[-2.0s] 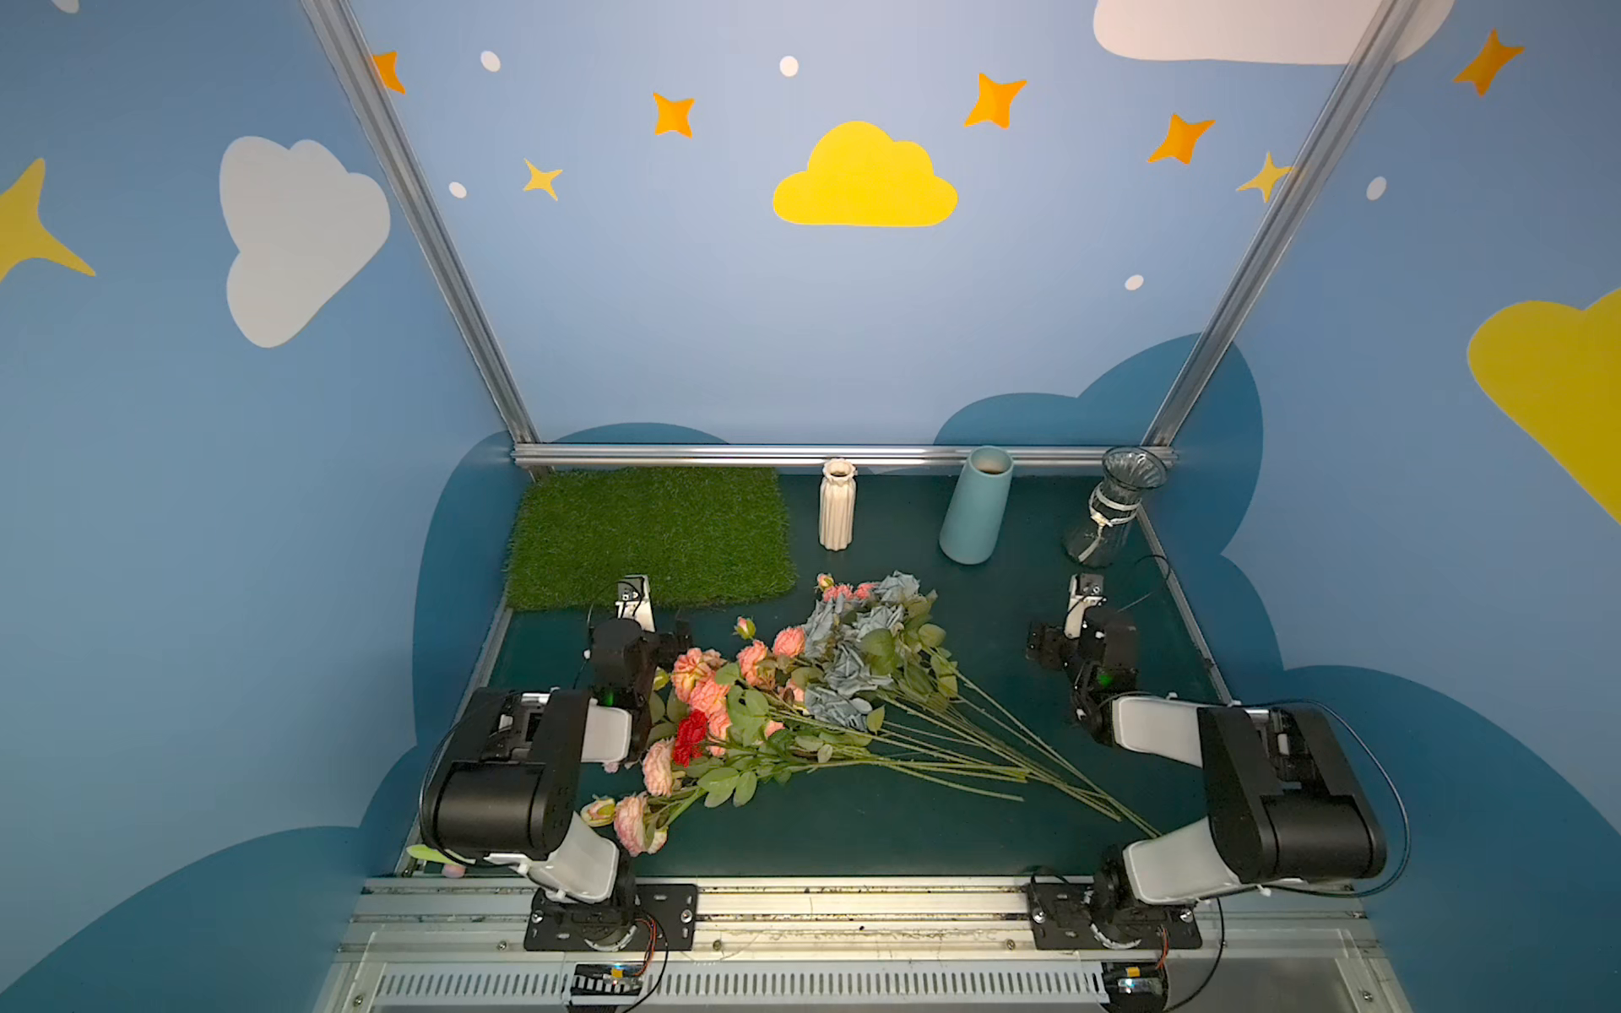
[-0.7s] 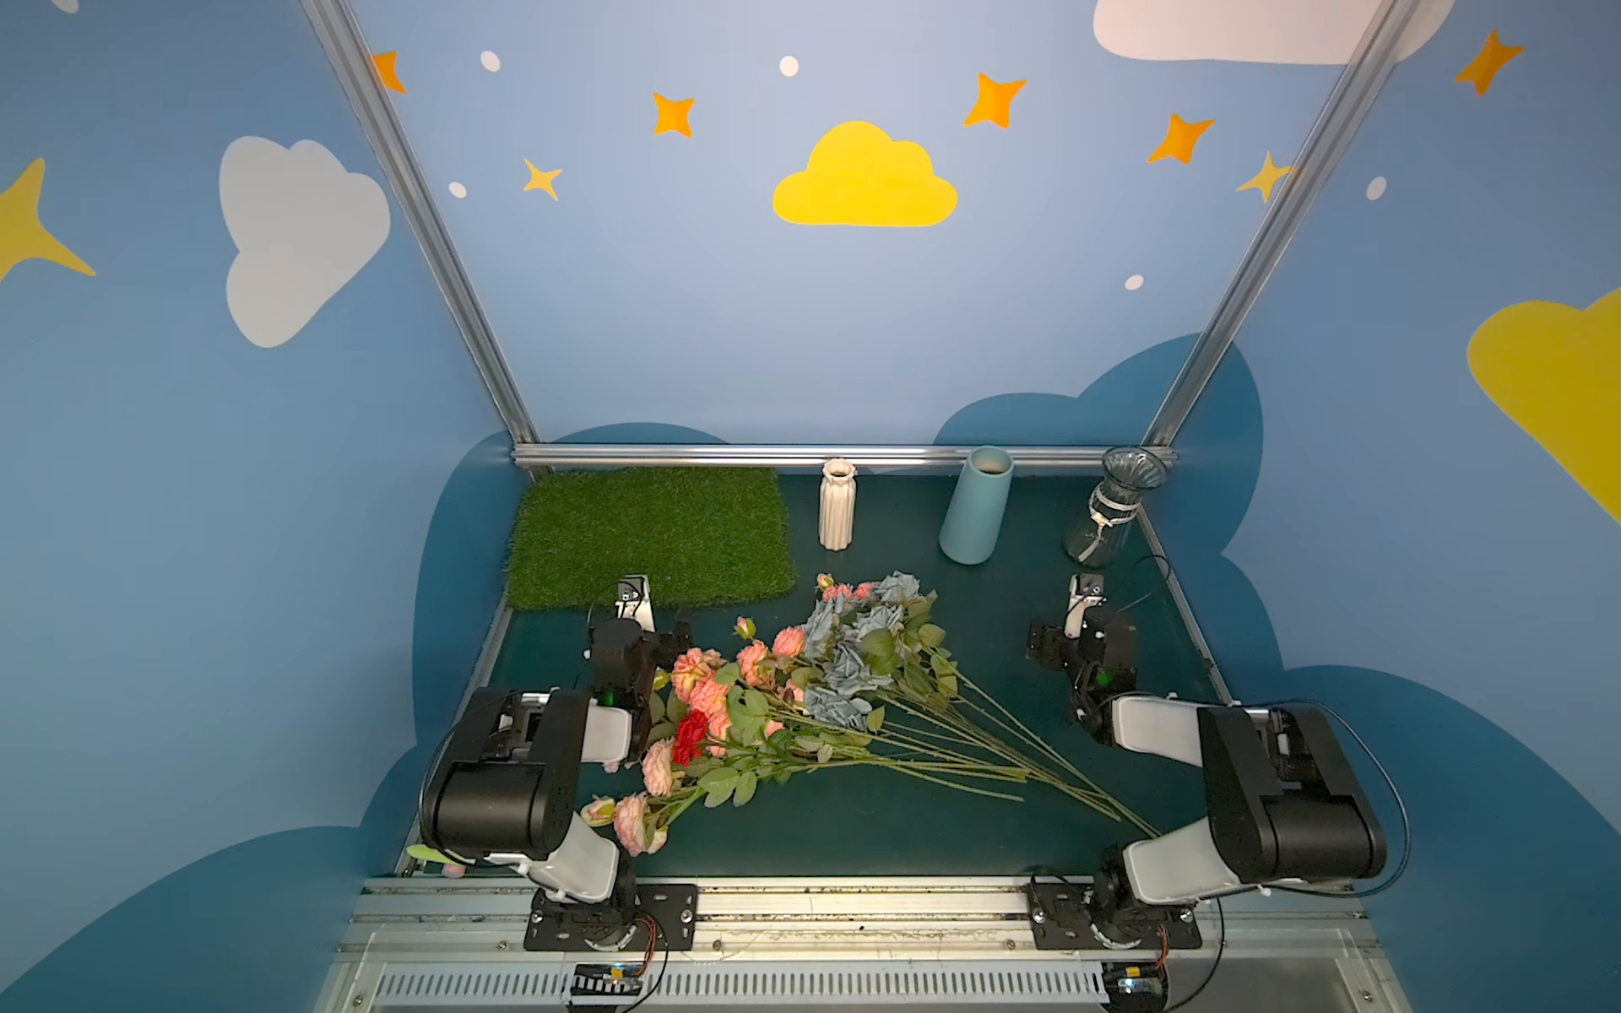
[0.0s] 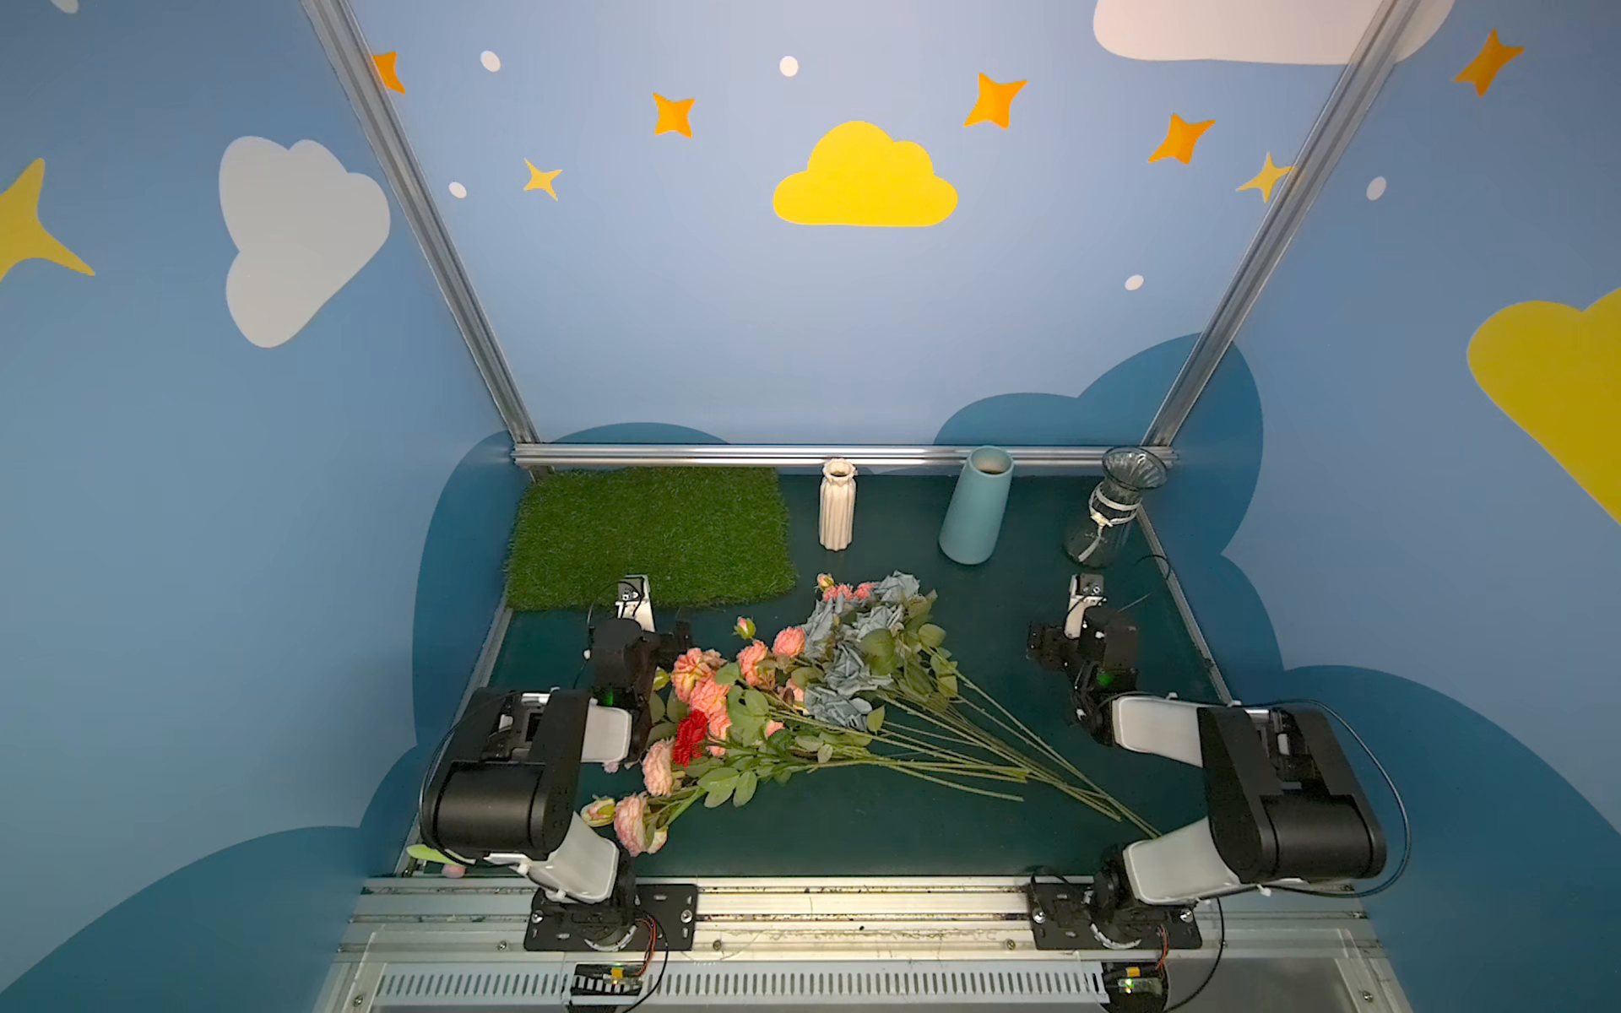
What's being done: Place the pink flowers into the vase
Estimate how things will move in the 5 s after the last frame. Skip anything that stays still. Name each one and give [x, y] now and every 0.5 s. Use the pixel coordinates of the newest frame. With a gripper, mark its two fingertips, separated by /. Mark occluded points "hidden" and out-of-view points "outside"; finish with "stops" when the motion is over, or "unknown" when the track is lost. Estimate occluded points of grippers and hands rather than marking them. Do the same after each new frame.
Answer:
left gripper: [595, 623]/[684, 631] [600, 623]/[692, 631] [622, 583]/[704, 590] [643, 541]/[714, 546] [654, 548]/[718, 551] [698, 553]/[747, 560] [718, 562]/[764, 572] [715, 568]/[761, 583] [711, 564]/[756, 576] stops
right gripper: [1033, 633]/[1122, 628] [1036, 626]/[1124, 620] [1048, 606]/[1128, 598] [1060, 585]/[1131, 574] [1053, 581]/[1111, 576] [1029, 592]/[1068, 603] [991, 619]/[1005, 645] [964, 646]/[961, 677] [967, 646]/[955, 673] [970, 647]/[950, 670] [973, 659]/[955, 678]

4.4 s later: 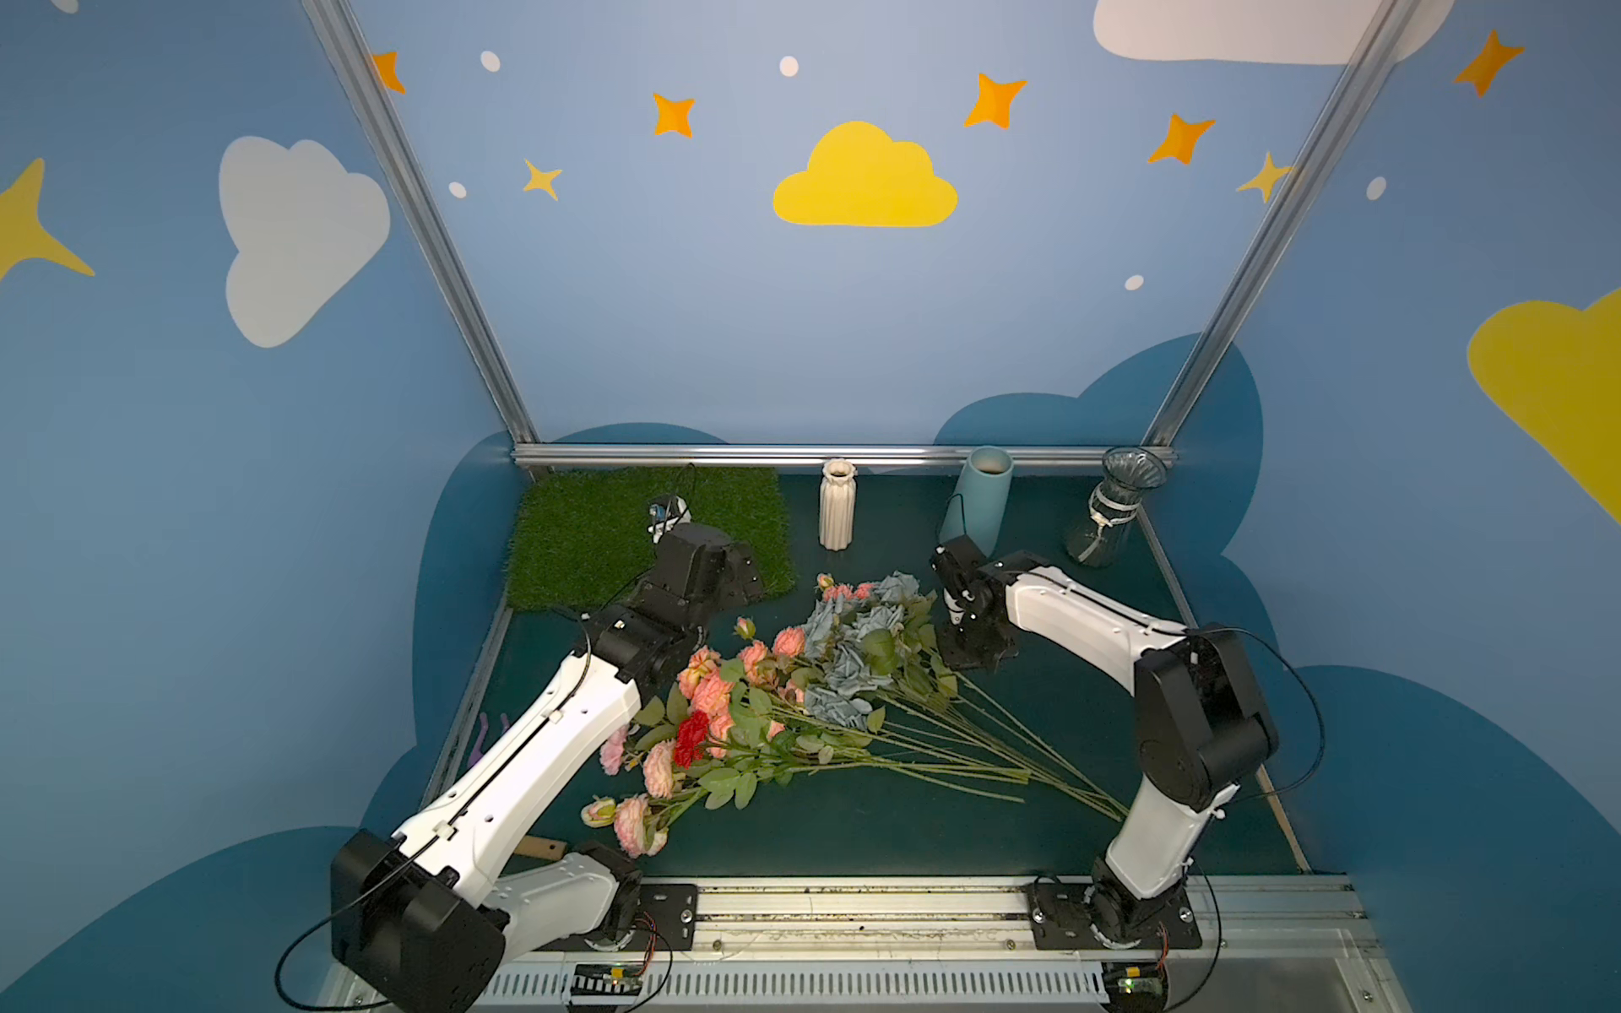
pink rose stem with two blooms and a pink bud: [952, 676] [952, 676] [952, 676] [956, 670] [957, 669] [957, 665] [957, 660] [963, 655] [970, 644] [966, 602] [958, 517]
right gripper: [970, 646]/[950, 669] [972, 657]/[954, 677] [975, 669]/[959, 685] [971, 671]/[962, 680] [970, 671]/[963, 679] [970, 665]/[963, 673] [970, 660]/[963, 668] [972, 655]/[964, 663] [978, 647]/[970, 654] [975, 611]/[967, 618] [971, 554]/[961, 559]

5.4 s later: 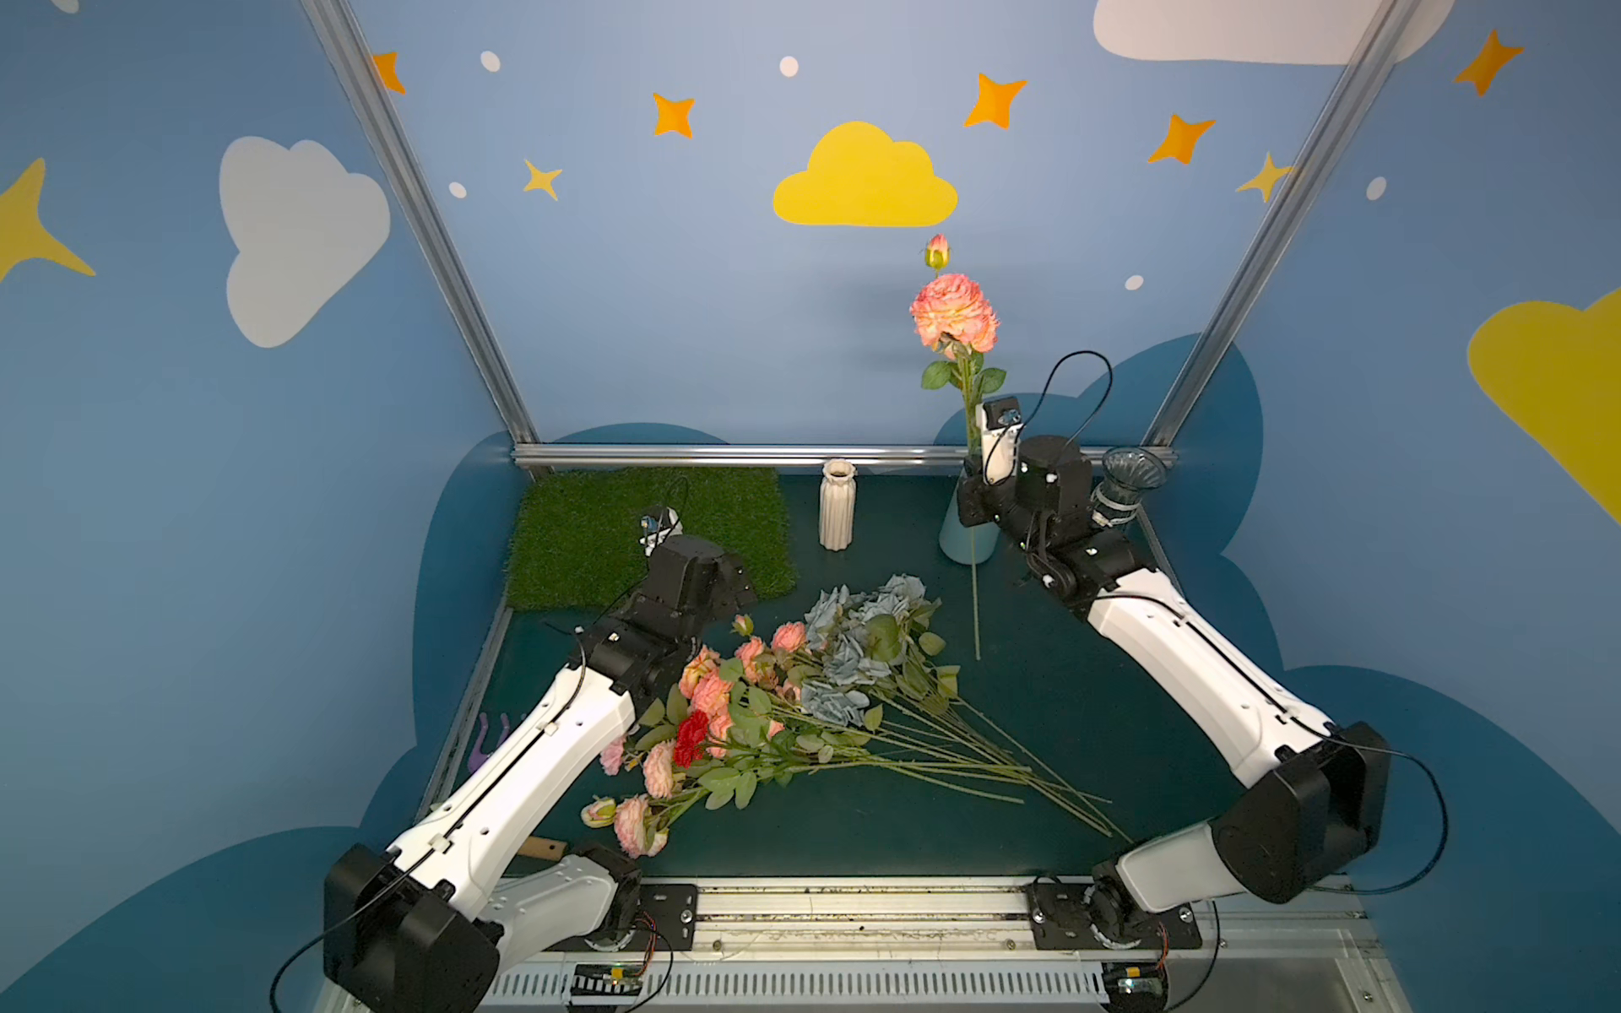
pink rose stem with two blooms and a pink bud: [963, 408] [1074, 299] [1115, 280] [1156, 261] [1161, 276] [1142, 314] [1128, 351] [1137, 368] [1112, 378] [1089, 388] [1090, 394]
left gripper: [702, 575]/[747, 588] [709, 575]/[755, 588] [713, 574]/[759, 586] [718, 573]/[763, 585] [720, 573]/[766, 586] [721, 574]/[766, 587] [722, 575]/[767, 588] [725, 581]/[771, 592] [731, 591]/[777, 599] [738, 602]/[784, 606] [758, 638]/[800, 641]
right gripper: [975, 501]/[965, 504] [1046, 441]/[1036, 441] [1081, 413]/[1071, 413] [1116, 386]/[1106, 386] [1126, 390]/[1116, 390] [1120, 416]/[1110, 416] [1116, 442]/[1106, 442] [1105, 474]/[1109, 474] [1068, 508]/[1096, 508] [1032, 545]/[1082, 546] [987, 608]/[1015, 629]

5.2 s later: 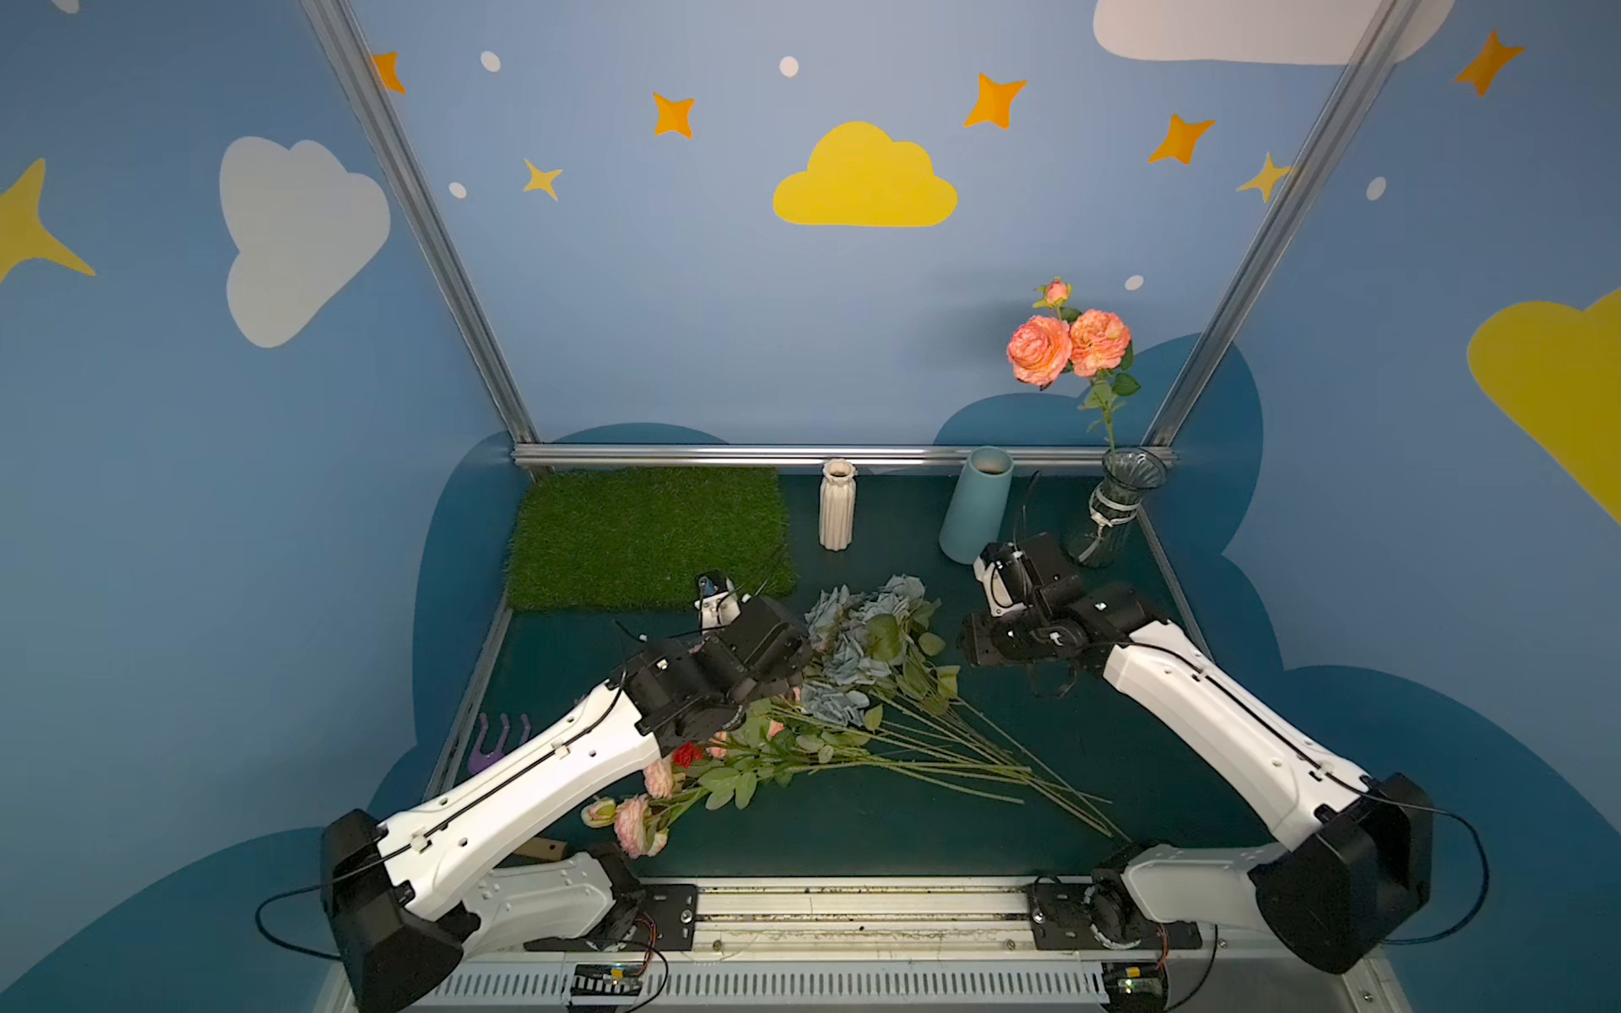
pink rose stem with two blooms and a yellowish bud: [810, 722] [810, 722] [810, 722] [810, 722] [808, 722] [816, 712] [813, 681] [813, 601] [841, 526] [864, 510] [884, 507]
left gripper: [765, 656]/[805, 661] [800, 694]/[818, 724] [804, 698]/[812, 728] [808, 702]/[805, 732] [803, 717]/[800, 727] [808, 704]/[805, 714] [818, 679]/[813, 686] [826, 611]/[821, 619] [853, 537]/[849, 547] [871, 525]/[870, 535] [887, 528]/[887, 538]
right gripper: [965, 628]/[978, 658] [963, 648]/[973, 679] [963, 648]/[971, 680] [963, 648]/[970, 681] [963, 648]/[970, 681] [963, 648]/[970, 681] [965, 646]/[973, 679] [965, 635]/[975, 668] [945, 595]/[965, 630] [924, 583]/[944, 617] [904, 581]/[921, 612]

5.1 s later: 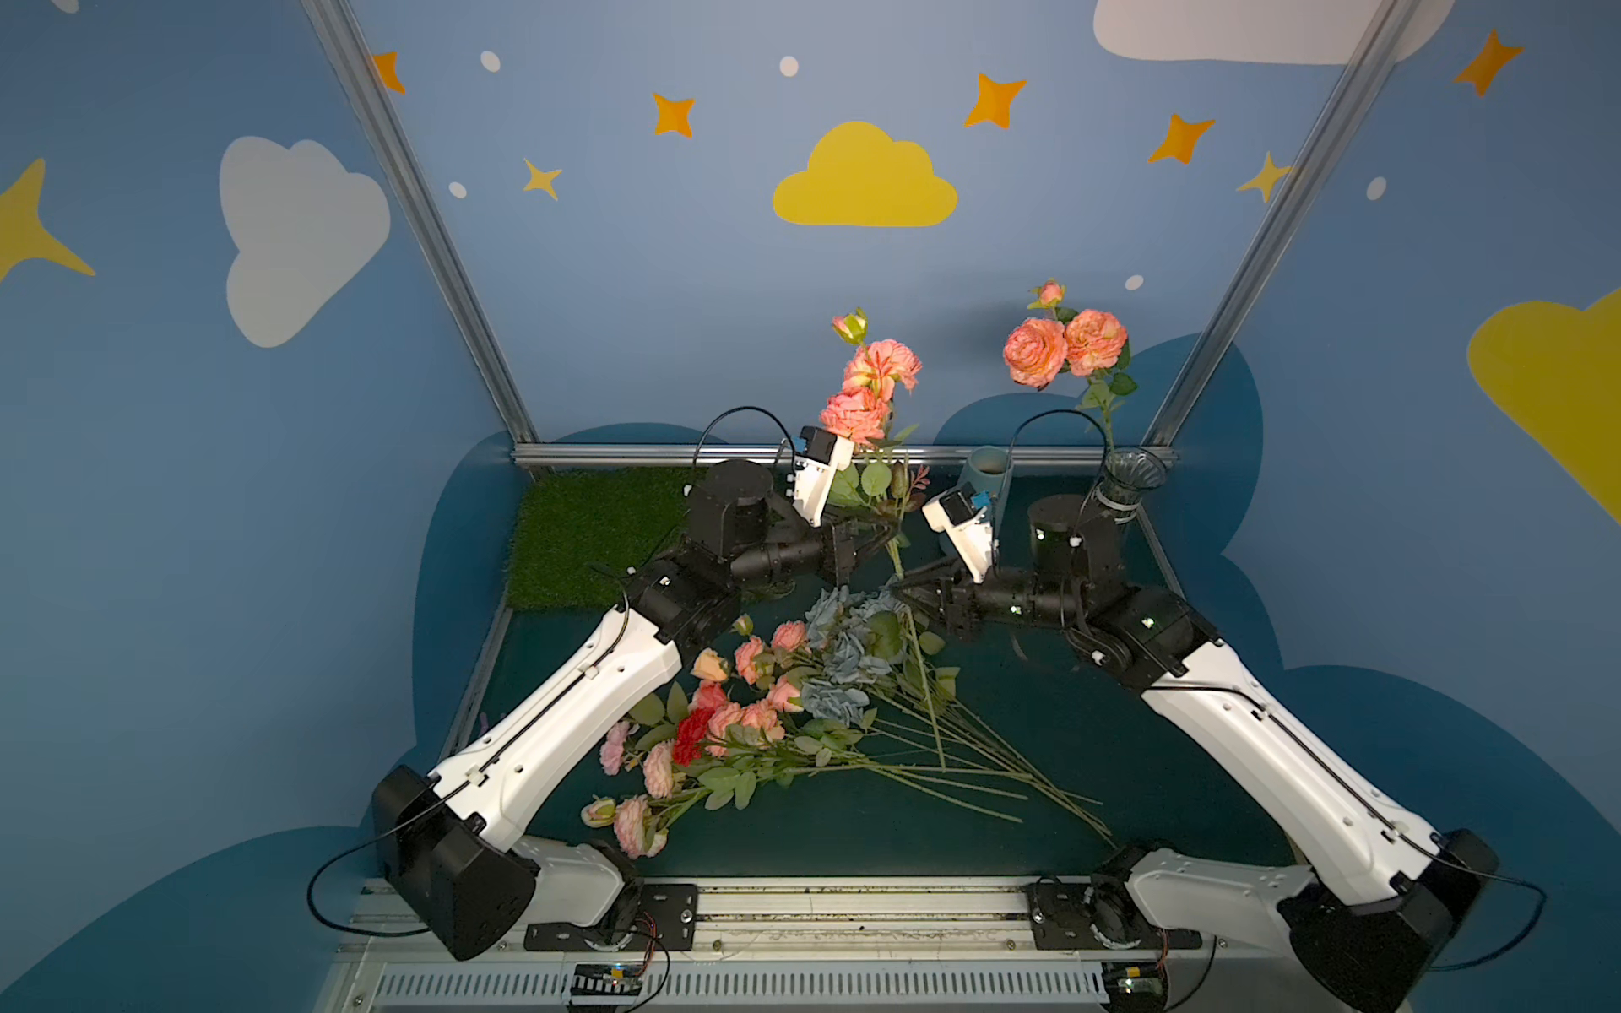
pink rose stem with two blooms and a yellowish bud: [889, 506] [903, 500] [968, 481] [1047, 474] [1145, 445] [1244, 412] [1287, 358] [1263, 345] [1256, 363] [1253, 384] [1252, 402]
left gripper: [892, 529]/[892, 539] [887, 538]/[885, 573] [855, 550]/[860, 588] [836, 550]/[843, 588] [832, 556]/[839, 593] [828, 562]/[836, 598] [826, 564]/[831, 600] [837, 563]/[844, 598] [837, 562]/[844, 598] [835, 562]/[842, 598] [826, 573]/[836, 607]
right gripper: [899, 580]/[914, 610] [911, 585]/[916, 595] [971, 589]/[976, 596] [1026, 613]/[1033, 615] [1066, 609]/[1074, 613] [1104, 599]/[1112, 604] [1106, 528]/[1114, 533] [1105, 493]/[1112, 498] stops

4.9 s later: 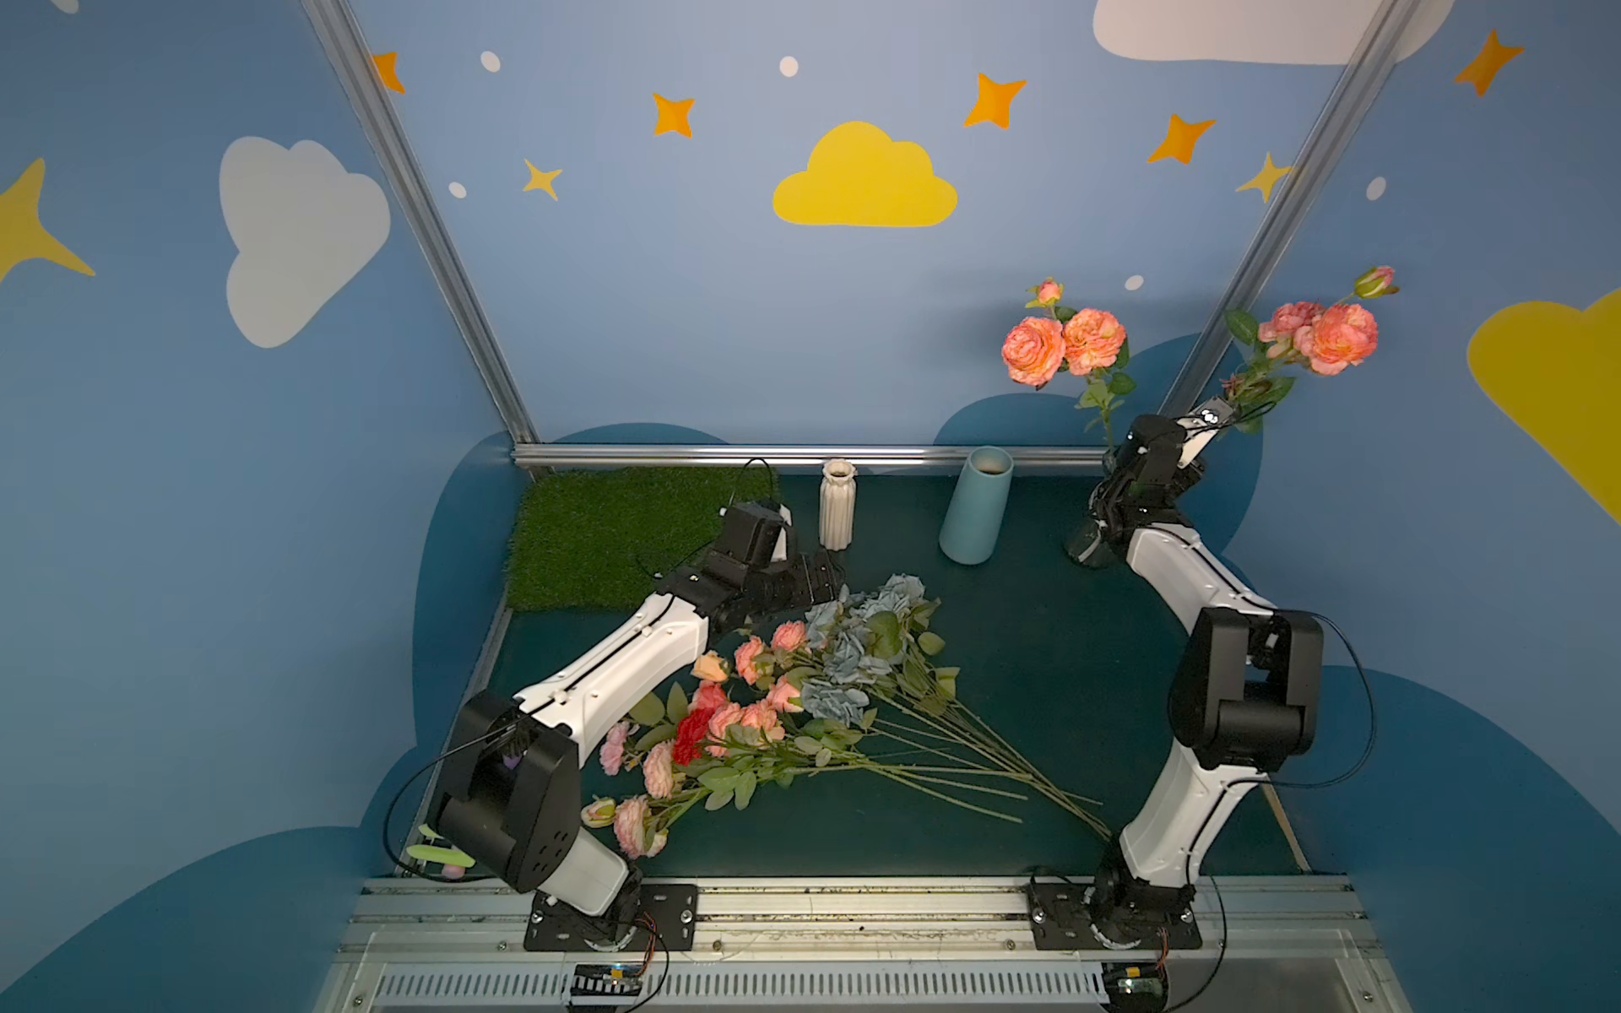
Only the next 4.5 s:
left gripper: [833, 562]/[841, 598] [806, 602]/[822, 634] [779, 642]/[803, 670] [757, 680]/[786, 706] [755, 712]/[780, 739] [760, 709]/[780, 738] [770, 712]/[782, 737] stops
right gripper: [1114, 491]/[1124, 496] [1080, 522]/[1105, 526] [1046, 553]/[1085, 556] [1015, 584]/[1064, 588] [1000, 618]/[1041, 631] [998, 626]/[1038, 639] stops

